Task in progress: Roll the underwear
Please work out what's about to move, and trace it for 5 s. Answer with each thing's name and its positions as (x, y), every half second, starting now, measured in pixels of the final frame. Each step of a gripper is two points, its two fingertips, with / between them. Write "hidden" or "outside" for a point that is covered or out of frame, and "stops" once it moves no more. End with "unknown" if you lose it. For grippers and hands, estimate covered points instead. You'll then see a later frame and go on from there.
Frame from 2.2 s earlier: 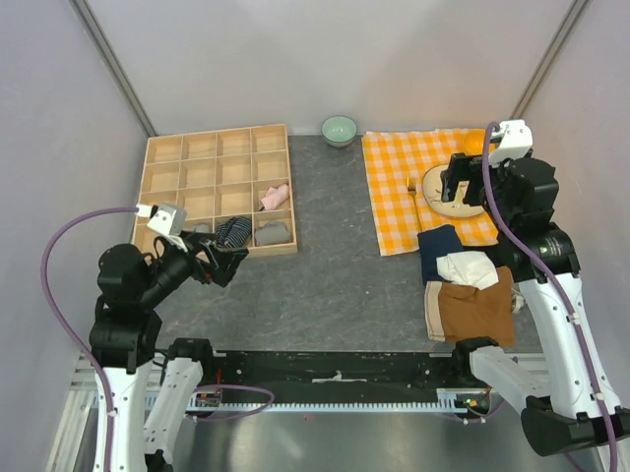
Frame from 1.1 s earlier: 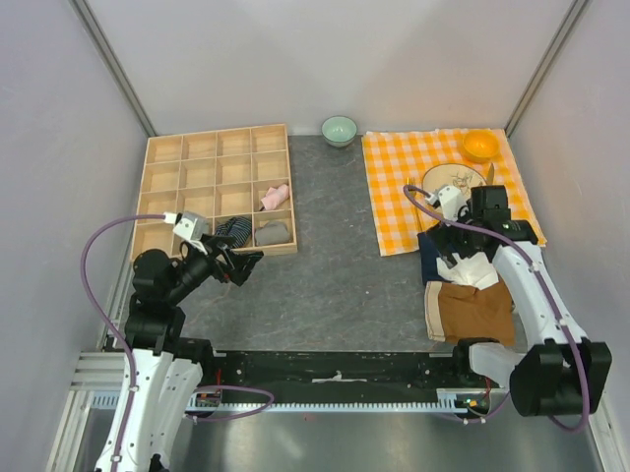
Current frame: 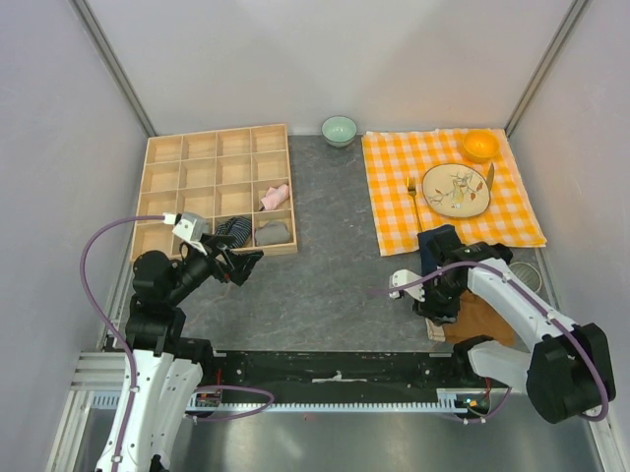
brown underwear with cream waistband: (471, 310) (471, 310) (469, 311) (452, 309) (423, 299) (392, 287) (362, 275) (362, 275) (362, 275) (356, 275) (351, 273)
robot's left gripper: (236, 237)/(261, 250) (237, 238)/(261, 250) (237, 238)/(261, 251) (237, 238)/(261, 251) (238, 239)/(262, 251) (241, 240)/(264, 253) (267, 252)/(283, 264) (303, 272)/(319, 283) (312, 268)/(314, 269) (310, 263)/(310, 263) (308, 266)/(308, 266)
robot's right gripper: (435, 324)/(434, 310) (429, 333)/(425, 320) (425, 324)/(425, 324) (403, 284)/(403, 284) (343, 229)/(343, 229) (393, 238)/(393, 238) (386, 250)/(391, 239) (387, 256)/(392, 245) (389, 260)/(394, 249) (404, 257)/(411, 246) (398, 263)/(398, 263)

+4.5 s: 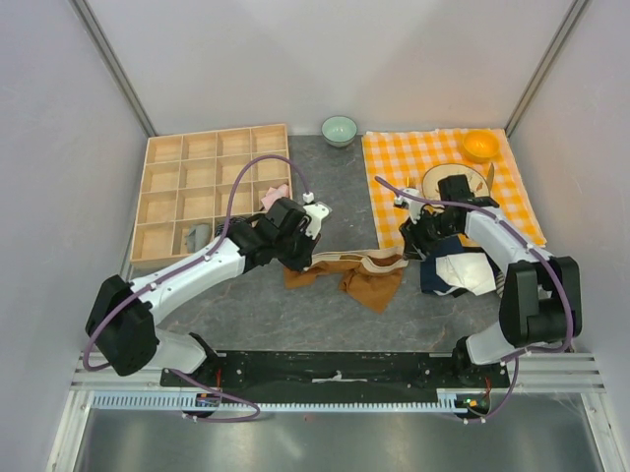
brown underwear with cream waistband: (356, 275) (350, 273) (343, 274) (336, 280) (344, 278) (343, 276) (342, 274) (347, 285) (352, 296) stops
robot's left gripper: (310, 263)/(310, 263) (308, 266)/(308, 266) (295, 260)/(295, 260) (276, 269)/(276, 269) (300, 247)/(301, 247) (298, 198)/(310, 202) (259, 240)/(280, 249) (258, 254)/(278, 262) (260, 259)/(279, 266) (265, 264)/(283, 271) (285, 268)/(300, 272)
robot's right gripper: (404, 257)/(411, 246) (398, 263)/(399, 263) (404, 244)/(404, 244) (413, 262)/(413, 262) (400, 251)/(403, 248) (402, 259)/(405, 241) (404, 310)/(394, 291) (402, 311)/(400, 308) (387, 350)/(378, 341) (373, 302)/(367, 284) (374, 282)/(373, 265)

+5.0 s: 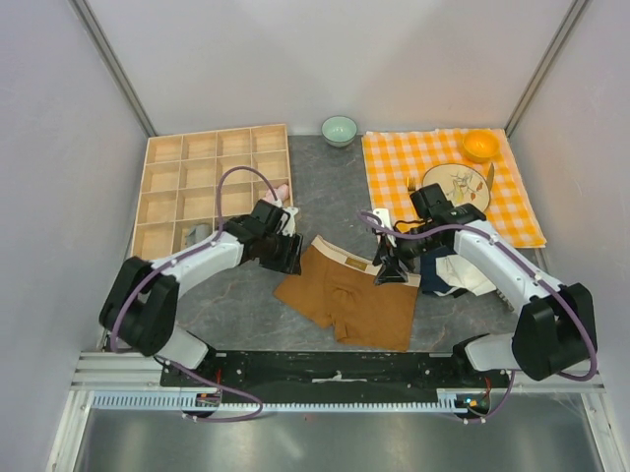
brown underwear with cream waistband: (352, 296) (352, 296) (356, 298) (365, 302) (374, 306) (378, 310) stops
robot's left gripper: (284, 269)/(299, 272) (297, 270)/(298, 270) (308, 261)/(308, 261) (348, 278)/(348, 278) (374, 285)/(374, 285) (393, 295)/(393, 295) (408, 301)/(408, 301) (414, 301)/(414, 301) (414, 304)/(418, 305) (397, 313)/(406, 314) (381, 316)/(391, 322)
robot's right gripper: (374, 282)/(372, 264) (374, 281)/(373, 264) (374, 282)/(373, 265) (374, 282)/(374, 264) (389, 262)/(393, 245) (403, 244)/(413, 228) (405, 242)/(417, 227) (407, 243)/(419, 228) (408, 248)/(420, 233) (404, 250)/(415, 236) (402, 250)/(413, 235)

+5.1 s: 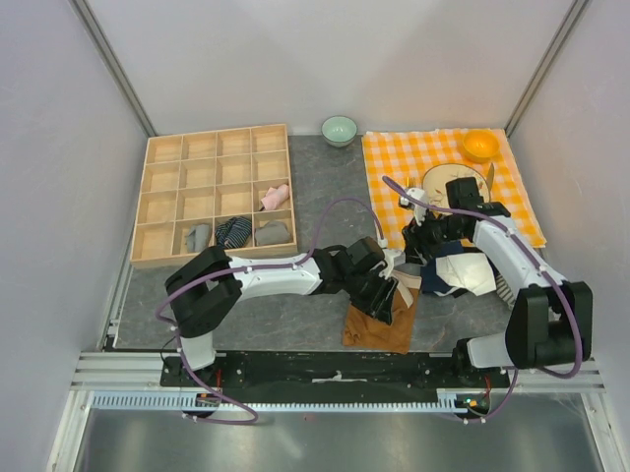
brown underwear with cream waistband: (381, 312) (381, 312) (381, 312) (381, 311) (383, 306) (384, 303) (385, 301) (385, 301) (385, 301) (365, 296) (360, 294)
robot's left gripper: (380, 316)/(390, 322) (365, 313)/(377, 323) (373, 316)/(382, 325) (377, 322)/(379, 324) (395, 326)/(395, 326) (407, 336)/(408, 336) (397, 314)/(404, 322) (342, 316)/(355, 323) (348, 321)/(348, 321) (325, 298)/(325, 298) (321, 289)/(321, 289)
robot's right gripper: (402, 260)/(410, 245) (405, 286)/(410, 273) (401, 296)/(405, 287) (402, 287)/(403, 286) (411, 277)/(412, 276) (414, 273)/(417, 268) (414, 266)/(420, 257) (414, 259)/(420, 249) (411, 269)/(416, 259) (398, 301)/(393, 285) (368, 334)/(361, 325)

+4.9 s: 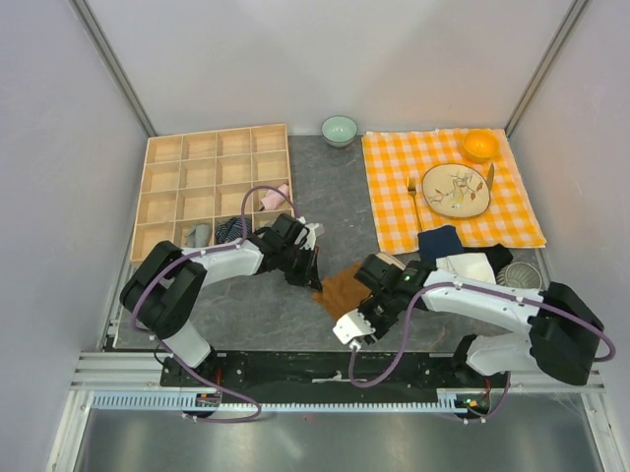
brown underwear with cream waistband: (360, 294) (359, 294) (358, 294) (357, 294) (356, 294) (356, 294) (356, 294) (358, 306) (373, 330) stops
robot's left gripper: (321, 289)/(321, 289) (320, 289)/(320, 289) (320, 289)/(320, 289) (301, 250)/(323, 260) (332, 275)/(343, 283) (354, 277)/(366, 282) (348, 278)/(361, 282) (323, 270)/(337, 283) (322, 308)/(333, 328) (342, 285)/(355, 298) (393, 292)/(396, 295)
robot's right gripper: (370, 333)/(362, 323) (354, 331)/(354, 331) (352, 336)/(345, 327) (377, 303)/(367, 276) (410, 307)/(399, 285) (409, 311)/(399, 294) (399, 298)/(398, 297) (402, 310)/(401, 308) (419, 338)/(417, 337) stops

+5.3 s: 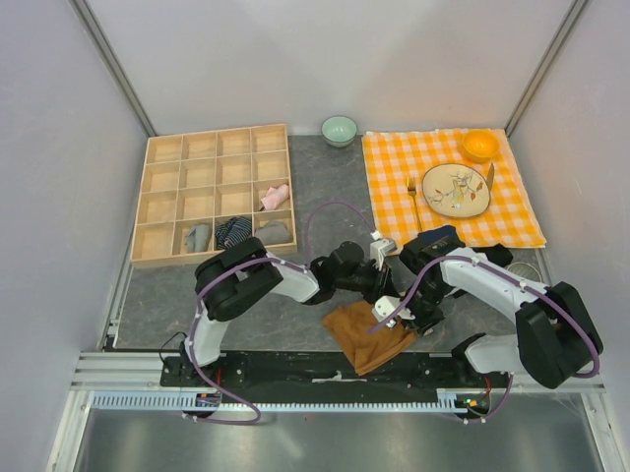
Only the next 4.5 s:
brown underwear with cream waistband: (372, 331) (372, 331) (372, 331) (371, 329) (367, 327) (364, 325) (361, 324) (356, 320) (352, 317) (350, 316)
robot's left gripper: (403, 303)/(405, 305) (405, 299)/(408, 301) (415, 293)/(418, 296) (409, 313)/(411, 314) (409, 313)/(412, 315) (391, 290)/(397, 294) (339, 281)/(348, 288) (303, 281)/(319, 297) (330, 324)/(339, 352) (369, 338)/(376, 371)
robot's right gripper: (416, 335)/(415, 333) (416, 335)/(415, 333) (416, 335)/(415, 334) (415, 332)/(413, 331) (408, 317)/(407, 316) (405, 316)/(404, 314) (401, 312)/(400, 311) (392, 305)/(391, 303) (386, 300)/(385, 299) (386, 301)/(385, 300)

